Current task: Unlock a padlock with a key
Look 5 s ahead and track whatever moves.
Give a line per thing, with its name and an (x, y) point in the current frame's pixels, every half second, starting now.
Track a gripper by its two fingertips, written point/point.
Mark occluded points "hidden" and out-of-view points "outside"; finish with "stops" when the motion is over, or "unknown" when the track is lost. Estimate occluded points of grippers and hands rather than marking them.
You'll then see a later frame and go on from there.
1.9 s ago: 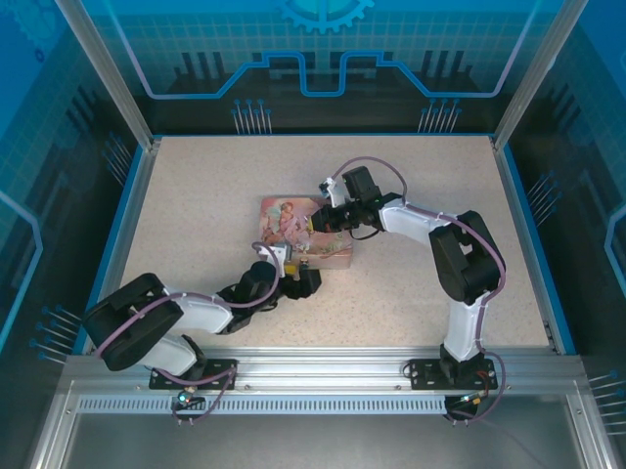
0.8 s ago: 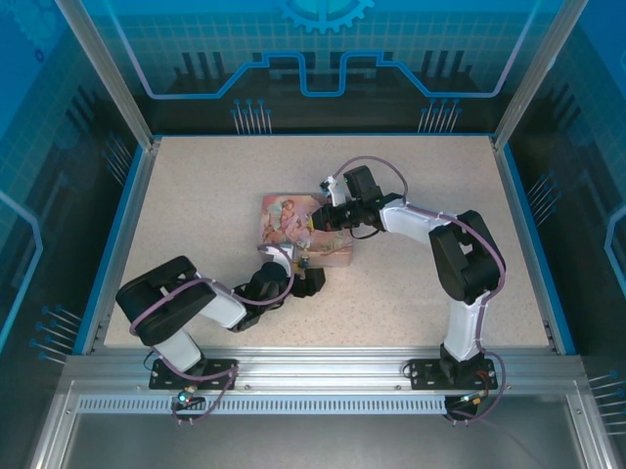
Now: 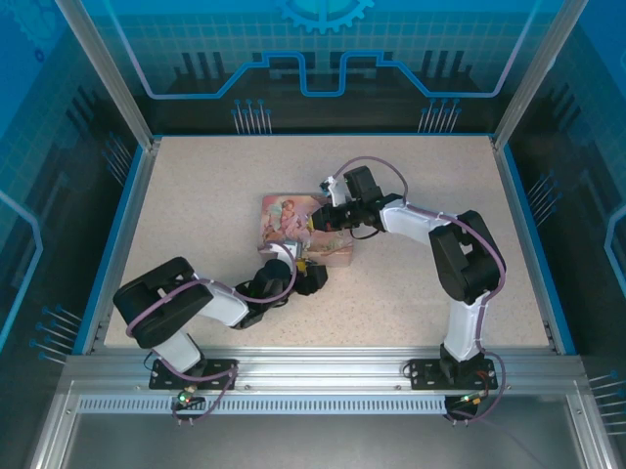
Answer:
small metal key: (307, 220) (307, 220) (308, 222) (309, 223) (310, 224) (310, 224) (310, 224) (314, 234) (325, 258) (335, 282) (331, 275)
robot's left gripper: (304, 259)/(323, 262) (306, 260)/(322, 261) (307, 261)/(314, 261) (304, 261)/(318, 261) (304, 259)/(321, 258) (303, 258)/(319, 256) (301, 259)/(314, 257) (302, 258)/(311, 257) (300, 254)/(307, 252) (305, 251)/(310, 249) (305, 247)/(310, 244)
robot's right gripper: (312, 223)/(312, 223) (312, 223)/(312, 223) (313, 224)/(313, 224) (316, 226)/(316, 226) (315, 225)/(316, 225) (315, 225)/(316, 225) (315, 224)/(315, 224) (321, 230)/(321, 230) (347, 255)/(347, 255) (340, 285)/(341, 285) (329, 273)/(329, 273)

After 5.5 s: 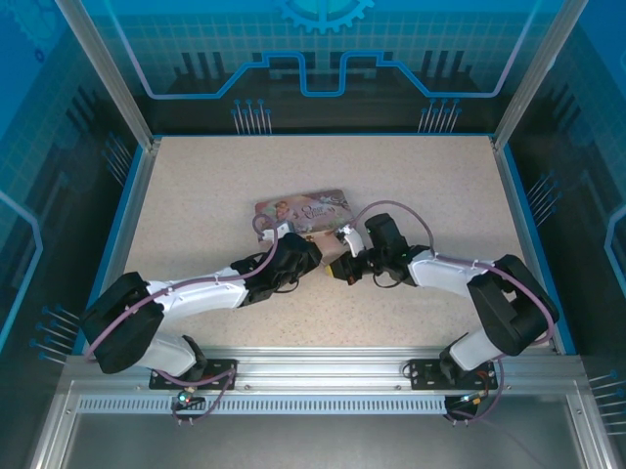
small metal key: (326, 267) (329, 262) (334, 269) (331, 261) (329, 261) (327, 260) (326, 258) (326, 258) (326, 257) (324, 254) (322, 251)
robot's right gripper: (329, 266)/(329, 265) (333, 261)/(333, 261) (338, 268)/(338, 268) (334, 260)/(334, 260) (330, 260)/(331, 260) (330, 260)/(330, 260) (329, 258)/(329, 257) (329, 257)/(329, 257) (329, 257)/(329, 256) (328, 254)/(328, 254) (326, 250)/(326, 250)

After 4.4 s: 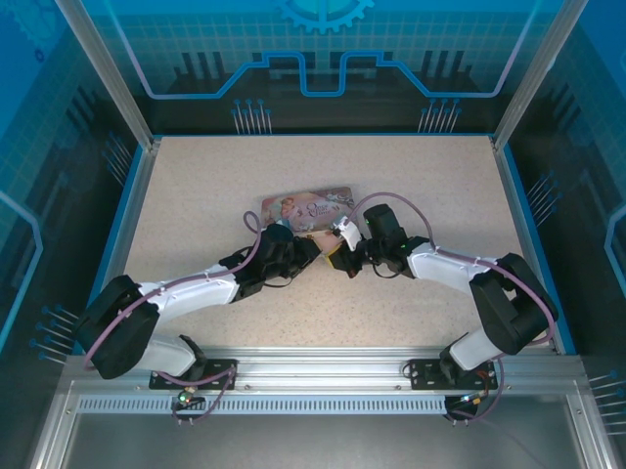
pink illustrated box: (308, 222) (308, 221) (305, 218) (302, 215) (299, 213) (297, 212) (296, 211) (295, 210) (285, 217) stops
small metal padlock: hidden hidden hidden hidden (307, 233) (306, 233) (305, 232) (304, 232) hidden (284, 245) (282, 247)
small metal key: (325, 255) (323, 252) (320, 248) (318, 245) (316, 243) (315, 243) (314, 242) (313, 241) (312, 246) (310, 255) (312, 257)
robot's left gripper: (312, 248)/(316, 245) (313, 246)/(316, 243) (312, 244)/(316, 240) (311, 240)/(314, 236) (309, 237)/(312, 234) (306, 238)/(309, 235) (305, 238)/(308, 235) (305, 237)/(307, 234) (302, 249)/(311, 238) (265, 249)/(278, 233) (238, 254)/(252, 239)
robot's right gripper: (328, 255)/(329, 255) (326, 251)/(326, 251) (325, 248)/(325, 248) (323, 242)/(323, 242) (322, 239)/(322, 239) (319, 240)/(319, 240) (318, 239)/(318, 240) (318, 238)/(318, 239) (314, 241)/(314, 241) (316, 252)/(316, 252) (320, 257)/(321, 257)

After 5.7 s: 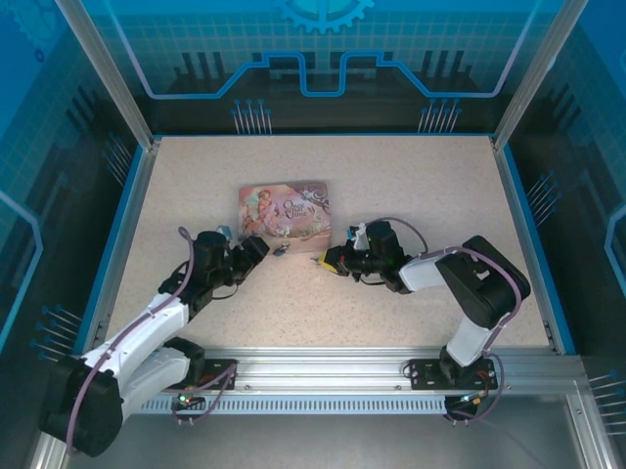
small metal key: (315, 259) (315, 246) (311, 226) (305, 223) stops
robot's left gripper: (249, 258)/(263, 243) (258, 257)/(269, 247) (262, 253)/(275, 244) (271, 251)/(285, 242) (275, 250)/(291, 241) (282, 250)/(299, 245) (282, 247)/(300, 244) (281, 246)/(301, 246) (288, 244)/(302, 244) (293, 242)/(305, 241) (289, 244)/(298, 243)
robot's right gripper: (321, 257)/(321, 257) (320, 246)/(320, 247) (316, 218)/(316, 218) (307, 220)/(307, 220) stops

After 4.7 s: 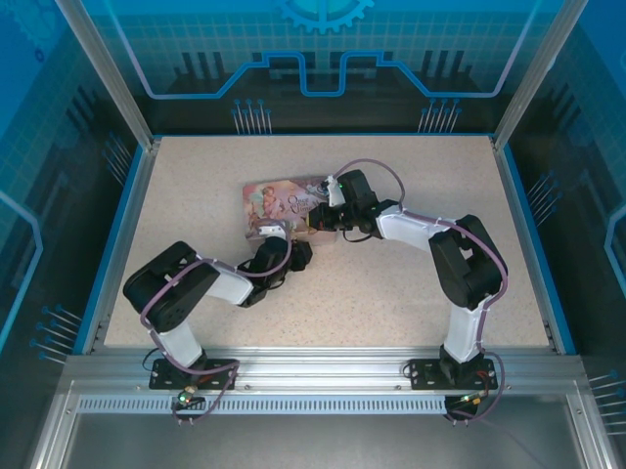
small metal key: (305, 220) (305, 220) (306, 222) (306, 222) (309, 226) (320, 246) (317, 256) (311, 253) (310, 246) (309, 243) (315, 245)
robot's left gripper: (292, 243)/(304, 241) (290, 243)/(296, 242) (288, 243)/(297, 241) (283, 241)/(294, 238) (284, 238)/(291, 236) (283, 236)/(289, 234) (288, 235)/(293, 232) (295, 236)/(299, 232) (297, 234)/(301, 231) stops
robot's right gripper: (310, 218)/(310, 218) (309, 218)/(310, 218) (311, 220)/(311, 220) (311, 220)/(311, 220) (311, 221)/(312, 221) (330, 243)/(330, 243) (320, 256)/(320, 256) (317, 250)/(317, 250) (314, 246)/(315, 245) stops

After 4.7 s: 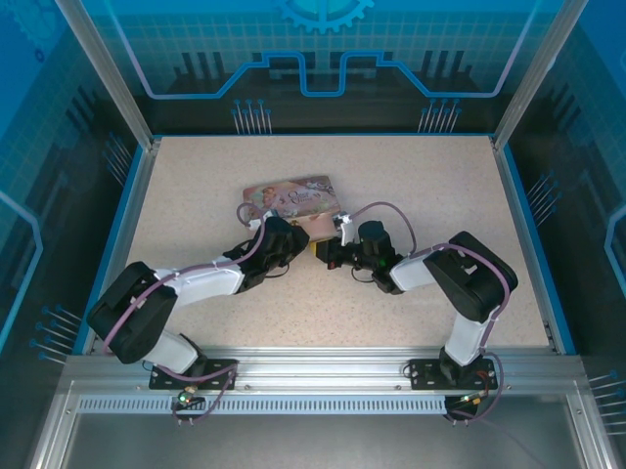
small metal key: (309, 243) (318, 245) (321, 243) (320, 240) (319, 238) stops
robot's left gripper: (297, 234)/(301, 230) (300, 231)/(304, 227) (304, 228)/(308, 224) stops
robot's right gripper: (314, 242)/(314, 242) (324, 247)/(324, 247) (327, 239)/(327, 239) (326, 240)/(326, 240) (324, 235)/(324, 235) stops

